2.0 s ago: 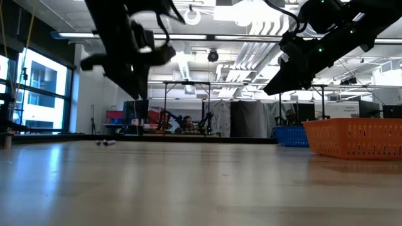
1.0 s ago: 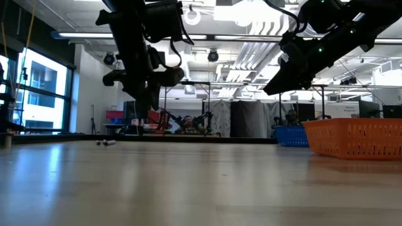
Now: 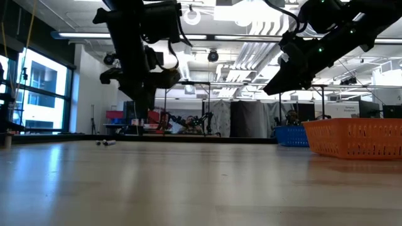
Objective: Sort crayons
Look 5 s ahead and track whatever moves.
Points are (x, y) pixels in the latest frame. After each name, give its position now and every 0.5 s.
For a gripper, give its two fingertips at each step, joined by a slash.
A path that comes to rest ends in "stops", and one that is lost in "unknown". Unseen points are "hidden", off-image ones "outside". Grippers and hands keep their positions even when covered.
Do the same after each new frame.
white marker with dark end: (99, 143) (99, 143) (99, 143) (99, 143) (98, 143) (97, 143) (96, 143) (93, 143) (89, 143) (85, 143) (101, 109)
robot's left gripper: (148, 109)/(153, 110) (114, 106)/(119, 108) (99, 127)/(105, 127) (98, 131)/(104, 131) (98, 135)/(104, 134) (97, 135)/(104, 135) (93, 144)/(99, 143) (92, 145)/(98, 144) (91, 145)/(91, 145) (82, 144)/(83, 144) (95, 114)/(95, 114)

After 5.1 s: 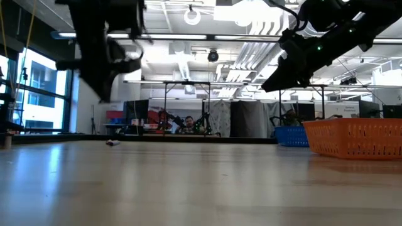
white marker with dark end: (106, 101) (165, 50) (189, 38) (195, 33) (201, 29) (206, 28) (209, 24) (219, 19) (228, 15) (230, 13) (231, 19)
robot's left gripper: (106, 104)/(106, 104) (161, 54)/(161, 54) (186, 41)/(186, 41) (198, 44)/(198, 44) (204, 35)/(204, 35) (202, 37)/(202, 37) (207, 28)/(207, 27) (212, 25)/(212, 25) (227, 18)/(227, 18) stops
robot's right gripper: (262, 88)/(265, 91) (259, 82)/(261, 86) (257, 78)/(259, 82) (257, 78)/(259, 82) (255, 69)/(257, 73) (247, 39)/(249, 46) (240, 27)/(240, 36) (240, 10)/(239, 20) (240, 10)/(239, 20) (224, 7)/(224, 17) (219, 8)/(219, 9)

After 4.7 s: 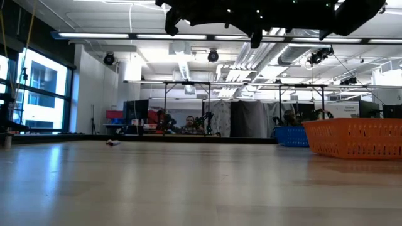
white marker with dark end: (230, 13) (232, 23) (245, 44) (281, 102) hidden hidden hidden hidden hidden hidden hidden
robot's left gripper: (229, 18)/(229, 18) (229, 18)/(229, 18) (224, 24)/(234, 18) (222, 29)/(232, 24) (223, 27)/(233, 22) (223, 27)/(233, 22) (201, 45)/(211, 45) (128, 114)/(137, 117) (119, 133)/(129, 135) (114, 142)/(124, 144) (114, 147)/(118, 148)
robot's right gripper: (220, 6)/(220, 15) (219, 11)/(219, 11) (229, 38)/(229, 38) (287, 105)/(287, 105) (294, 133)/(294, 133) (294, 138)/(297, 138) (282, 91)/(286, 93) (283, 34)/(283, 40) stops

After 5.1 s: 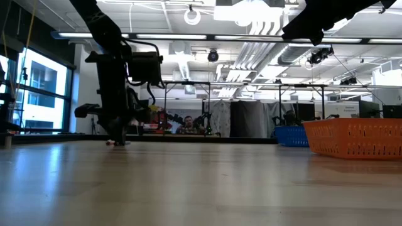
white marker with dark end: (122, 143) (122, 142) (192, 73) (204, 44) (211, 29) (214, 26) (216, 25) (217, 22) (218, 22) (222, 35) hidden
robot's left gripper: (115, 148)/(116, 148) (120, 143)/(120, 143) (187, 80)/(187, 80) (202, 38)/(202, 38) (211, 32)/(211, 32) (213, 28)/(213, 28) (216, 26)/(216, 26) (217, 22)/(217, 22) (217, 22)/(217, 22) (216, 24)/(218, 21) (206, 43)/(214, 38)
robot's right gripper: (283, 32)/(283, 37) (286, 43)/(287, 48) (273, 64)/(275, 67) (246, 33)/(246, 39) (243, 19)/(241, 26) (243, 15)/(242, 23) (237, 11)/(236, 19) (216, 15)/(216, 22) (213, 15)/(214, 20) (214, 24)/(214, 24) (262, 68)/(262, 68)

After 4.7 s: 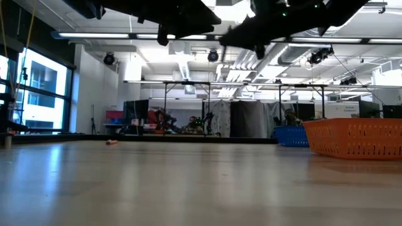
robot's left gripper: (214, 27)/(220, 21) (203, 45)/(211, 40) (203, 47)/(210, 43) (204, 44)/(211, 40) (190, 70)/(197, 68) (156, 101)/(164, 100) (158, 106)/(166, 105) (130, 120)/(138, 122) (115, 132)/(123, 134) (113, 135)/(122, 136) (116, 146)/(124, 148)
robot's right gripper: (219, 40)/(219, 41) (296, 87)/(296, 87) (353, 108)/(353, 108) (363, 127)/(362, 127) (283, 62)/(284, 65) (248, 54)/(251, 55) (234, 45)/(238, 47) (229, 87)/(234, 87) (228, 93)/(232, 93) stops

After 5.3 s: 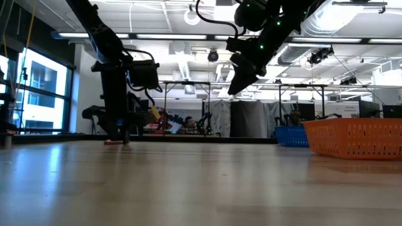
orange crayon: (114, 143) (118, 143) (102, 96) (86, 50) hidden hidden hidden hidden hidden hidden hidden
robot's left gripper: (112, 148)/(120, 150) (114, 149)/(114, 149) (131, 121)/(131, 121) (142, 67)/(142, 67) outside outside outside outside outside outside (103, 94)/(106, 90)
robot's right gripper: (230, 94)/(233, 94) (231, 95)/(234, 95) (233, 96)/(235, 96) (233, 96)/(235, 95) (232, 96)/(235, 95) (232, 96)/(235, 96) (228, 92)/(231, 92) (229, 93)/(232, 93) (232, 96)/(235, 96) (233, 97)/(236, 96) (237, 99)/(240, 98)

